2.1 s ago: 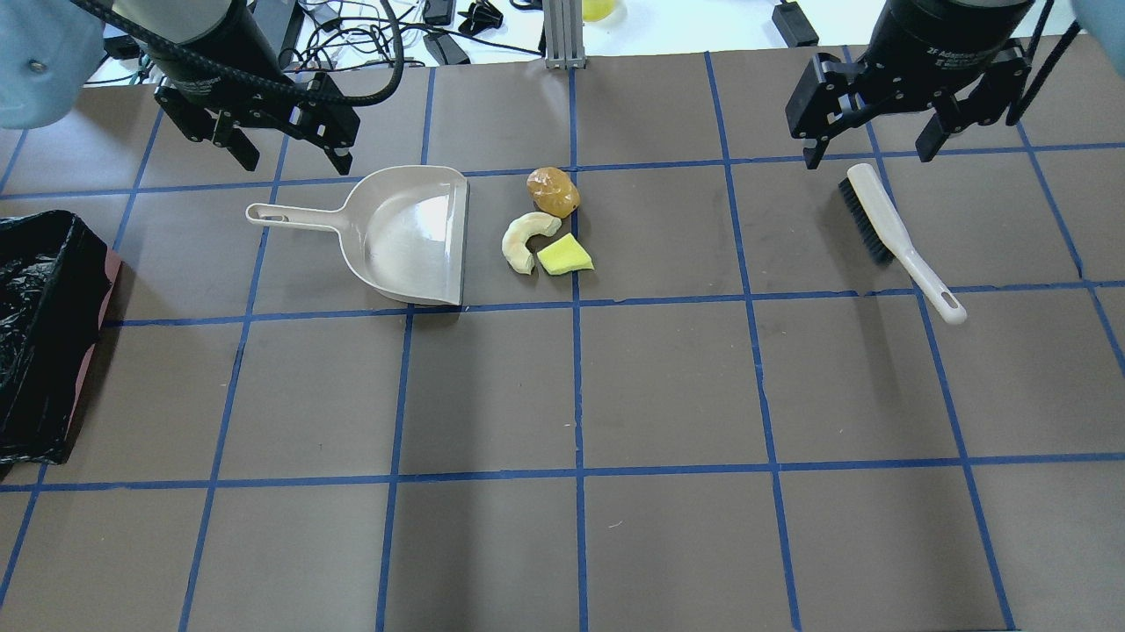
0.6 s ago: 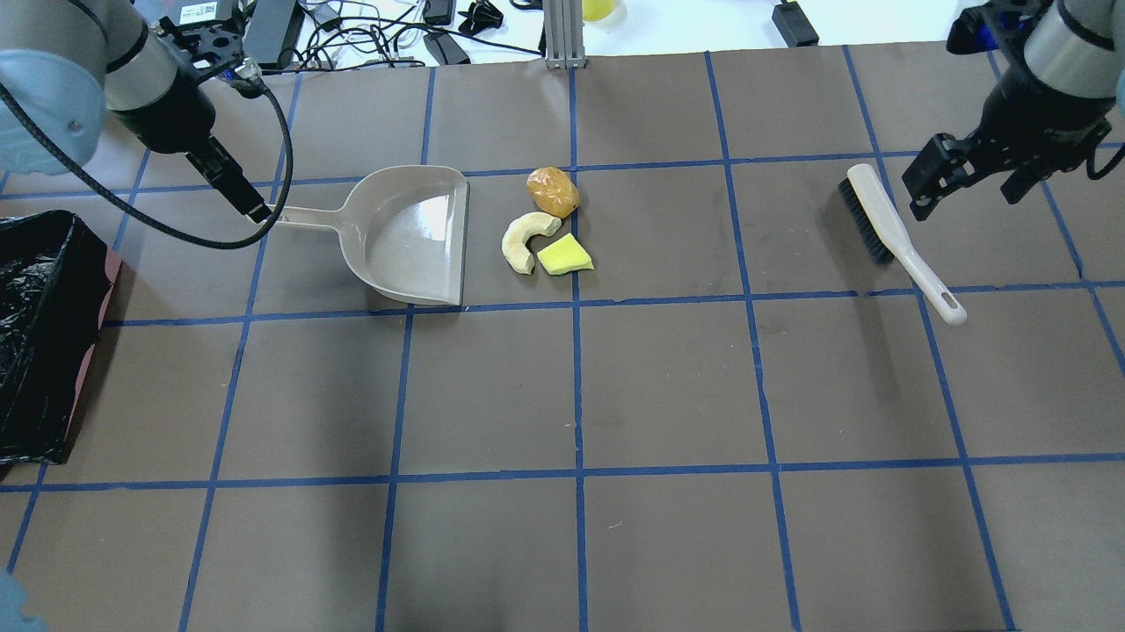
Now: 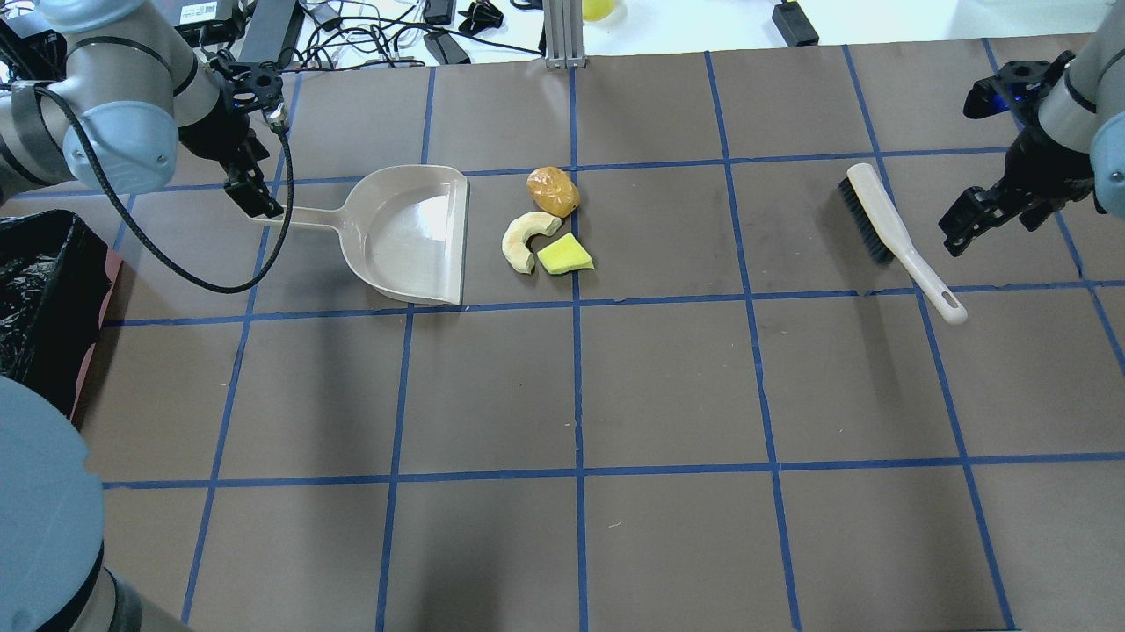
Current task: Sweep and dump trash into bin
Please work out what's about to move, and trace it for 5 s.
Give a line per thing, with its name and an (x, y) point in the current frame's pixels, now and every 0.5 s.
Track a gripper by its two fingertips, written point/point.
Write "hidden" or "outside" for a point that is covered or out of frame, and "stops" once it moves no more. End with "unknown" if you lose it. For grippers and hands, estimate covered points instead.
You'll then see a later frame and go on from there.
white hand brush with black bristles: (893, 235) (893, 235) (893, 235) (893, 235) (893, 235) (889, 234) (876, 229) (829, 221) (758, 226) (719, 235) (681, 243)
robot's left gripper: (266, 164)/(278, 216) (289, 181)/(292, 231) (289, 194)/(289, 240) (294, 199)/(292, 242) (300, 216)/(300, 236) stops
robot's right gripper: (952, 251)/(1022, 228) (934, 272)/(994, 250) (920, 295)/(976, 274) (912, 307)/(965, 288) (916, 312)/(953, 298) (927, 308)/(943, 303) (918, 300)/(935, 296) (849, 294)/(867, 291) (763, 300)/(782, 300) (720, 311)/(740, 311) (668, 322)/(687, 324)

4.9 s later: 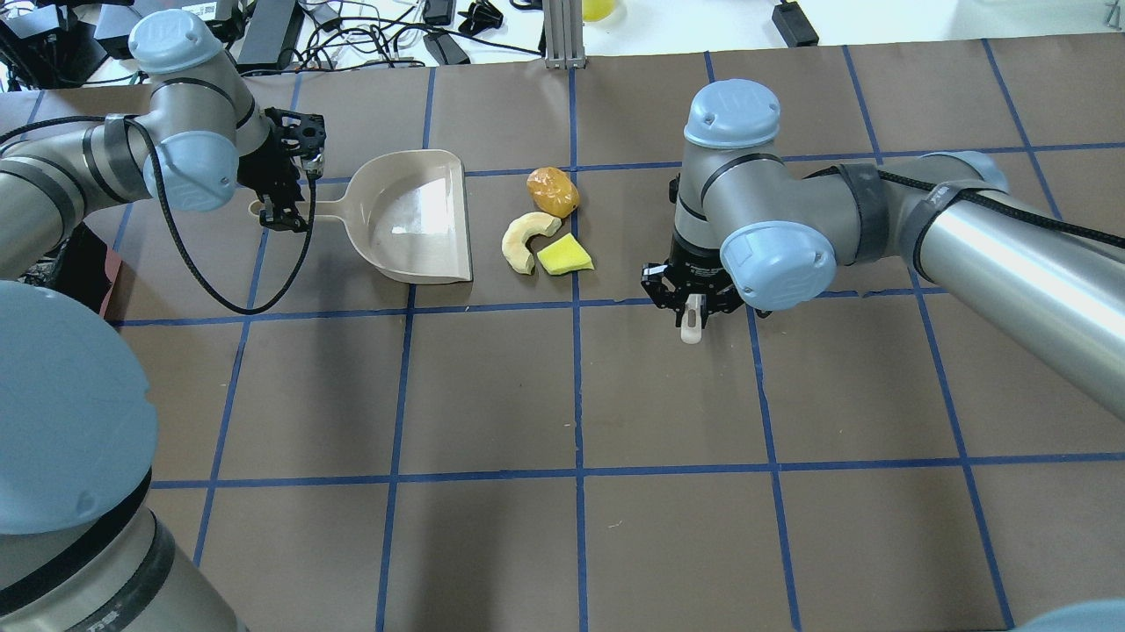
white hand brush with black bristles: (693, 242) (654, 245) (615, 248) (583, 249) (554, 248) (508, 252) (464, 255) (431, 258) (399, 261) (450, 226) (510, 186)
pale curved banana-shaped piece: (524, 239) (524, 239) (524, 239) (521, 240) (515, 242) hidden hidden hidden hidden hidden (417, 195)
yellow sponge piece: (564, 256) (564, 256) (563, 256) (553, 255) (536, 253) hidden hidden hidden hidden (401, 244) (403, 244)
orange-brown bread roll: (552, 191) (552, 191) (552, 191) hidden hidden hidden (504, 172) hidden hidden hidden hidden
robot's right gripper: (682, 321)/(702, 323) (630, 319)/(649, 321) (604, 327)/(622, 329) (581, 335)/(600, 337) (551, 325)/(569, 328) (504, 318)/(522, 321) (452, 335)/(470, 337) (396, 347)/(414, 351) (391, 338)/(409, 341) (456, 306)/(475, 309) (523, 265)/(542, 266)

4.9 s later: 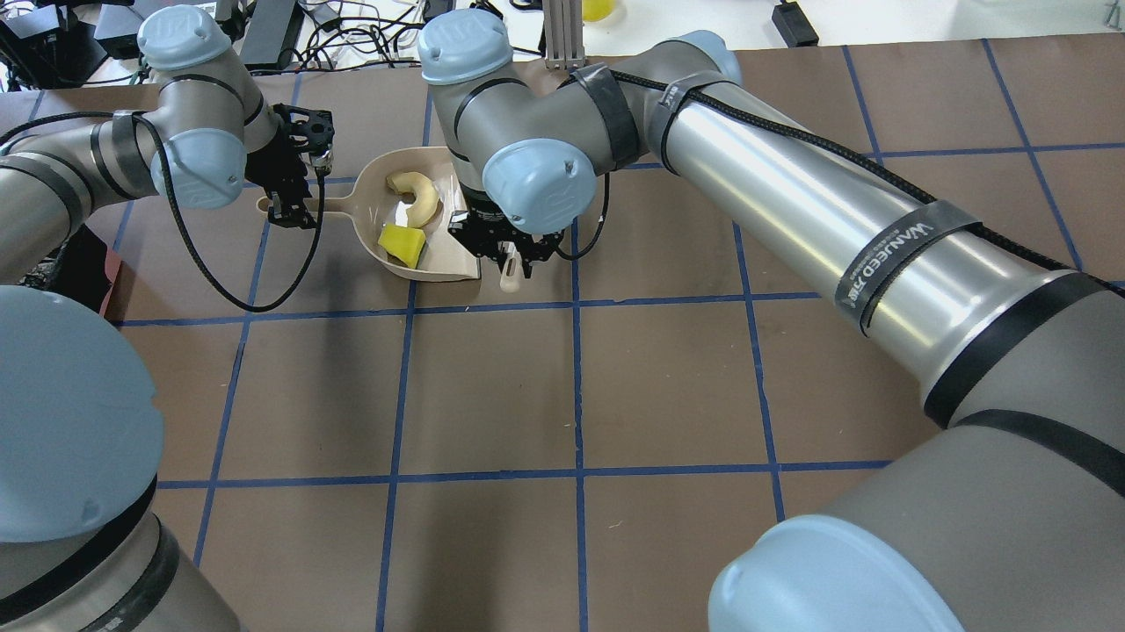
beige dustpan: (399, 212) (399, 212) (399, 212) (399, 212) (399, 212) (400, 212) (402, 212) (401, 203) (367, 190) (271, 191) (124, 208)
white hand brush with black bristles: (504, 190) (525, 176) (533, 167) (520, 167) (489, 185) (457, 204) (480, 188) (580, 165) (719, 157) (826, 168) (880, 188)
pale curved banana-shaped piece: (417, 195) (417, 195) (417, 195) (417, 195) (417, 195) (412, 201) (411, 202) (409, 191) (375, 179) (278, 183) (132, 201)
yellow sponge piece: (403, 244) (403, 244) (403, 244) (403, 244) (403, 244) (399, 245) (398, 246) (397, 236) (364, 225) (268, 230) (119, 251)
orange-brown bread roll: hidden hidden (495, 176) (488, 178) hidden hidden (447, 188) (445, 176) (410, 162) (315, 163) (173, 181)
robot's left gripper: (311, 211)/(311, 229) (312, 212)/(312, 230) (312, 213)/(312, 230) (313, 213)/(312, 231) (313, 213)/(313, 231) (314, 214)/(314, 231) (315, 214)/(314, 231) (317, 208)/(317, 225) (281, 196)/(282, 214) (188, 203)/(187, 222) (23, 219)/(19, 240)
robot's right gripper: (509, 273)/(528, 274) (543, 256)/(561, 256) (541, 246)/(558, 245) (531, 248)/(548, 247) (496, 268)/(513, 267) (462, 286)/(480, 285) (485, 275)/(503, 274) (574, 250)/(594, 250) (726, 242)/(747, 242) (855, 239)/(876, 239) (908, 260)/(927, 259)

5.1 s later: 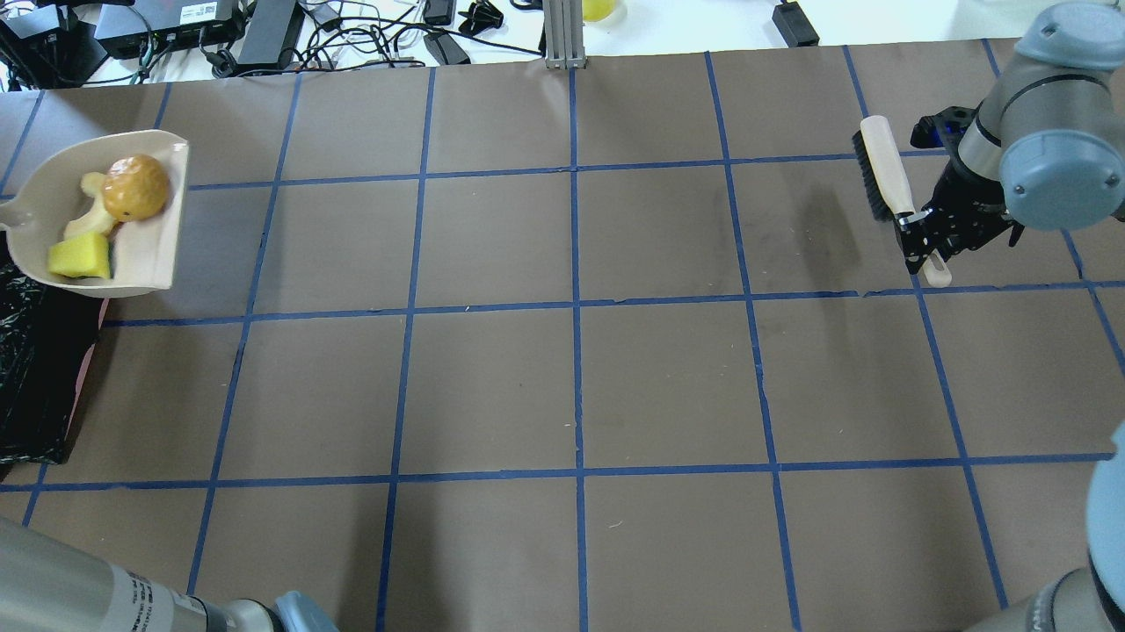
beige dustpan: (84, 212) (26, 234) hidden hidden hidden hidden hidden hidden hidden hidden (249, 172)
white hand brush with black bristles: (895, 193) (900, 207) (899, 214) stops
pale curved banana-shaped piece: (93, 205) hidden hidden hidden hidden (16, 305) (17, 302) stops
yellow sponge piece: (79, 256) hidden hidden hidden hidden (3, 349) hidden hidden hidden hidden hidden
orange-brown bread roll: (135, 186) hidden hidden hidden hidden (33, 328) stops
robot's left gripper: outside outside outside outside outside outside outside outside outside outside (149, 154)/(142, 172)
robot's right gripper: (912, 269)/(931, 267) (918, 285)/(937, 284) (914, 287)/(933, 286) (911, 290)/(929, 289) (907, 289)/(932, 289) (908, 258)/(973, 256) (960, 180)/(1045, 180) (943, 143)/(1038, 137) (912, 122)/(1009, 115) (816, 135)/(910, 127) (781, 169)/(873, 157)

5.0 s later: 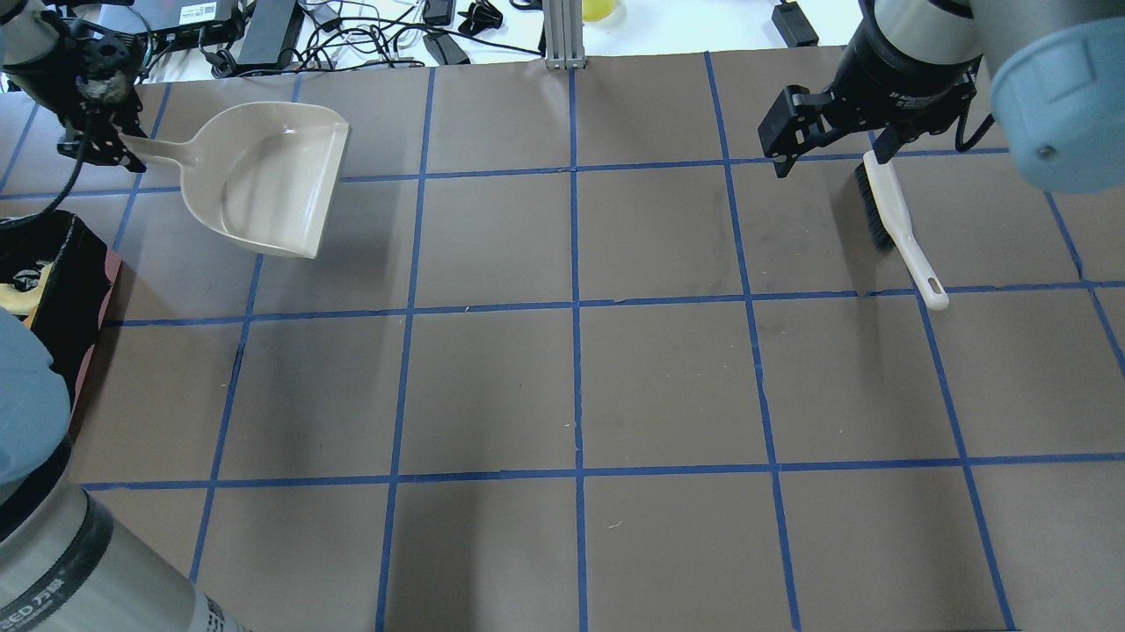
beige dustpan: (248, 172) (316, 185) (367, 197) (379, 208) (381, 212) stops
robot's left gripper: (148, 153)/(141, 172) (239, 173)/(235, 190) (280, 192)/(277, 209) (292, 204)/(289, 221) (296, 202)/(293, 228) (319, 185)/(321, 217) (357, 171)/(370, 204) (368, 165)/(392, 195) (367, 161)/(405, 186) (351, 163)/(401, 183) (311, 168)/(373, 186)
robot's right gripper: (781, 168)/(873, 157) (775, 185)/(867, 172) (775, 187)/(867, 174) (776, 190)/(869, 176) (776, 190)/(869, 176) (776, 192)/(868, 178) (776, 194)/(868, 180) (775, 199)/(867, 185) stops

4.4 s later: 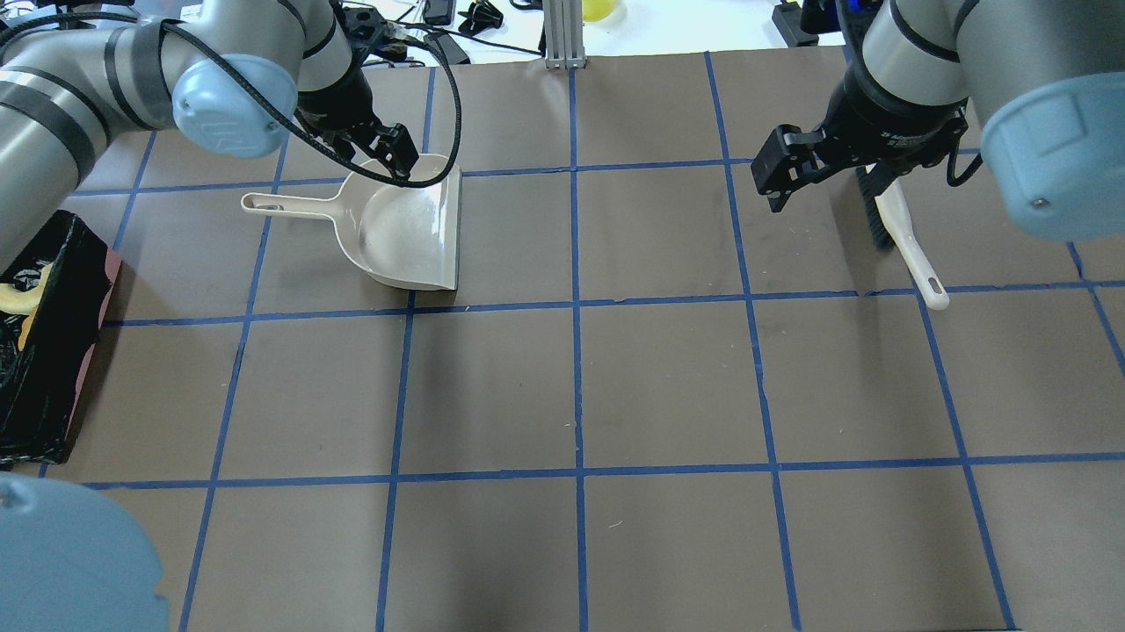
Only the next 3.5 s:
robot's left gripper: (354, 163)/(403, 183) (315, 167)/(376, 185) (285, 180)/(356, 193) (277, 186)/(357, 194) (273, 189)/(357, 195) (271, 197)/(355, 204) (272, 222)/(356, 228) (272, 218)/(357, 224)
robot's right gripper: (775, 203)/(867, 189) (775, 204)/(867, 190) (776, 204)/(867, 190) (780, 206)/(870, 189) (799, 218)/(891, 207) (812, 223)/(906, 213) stops

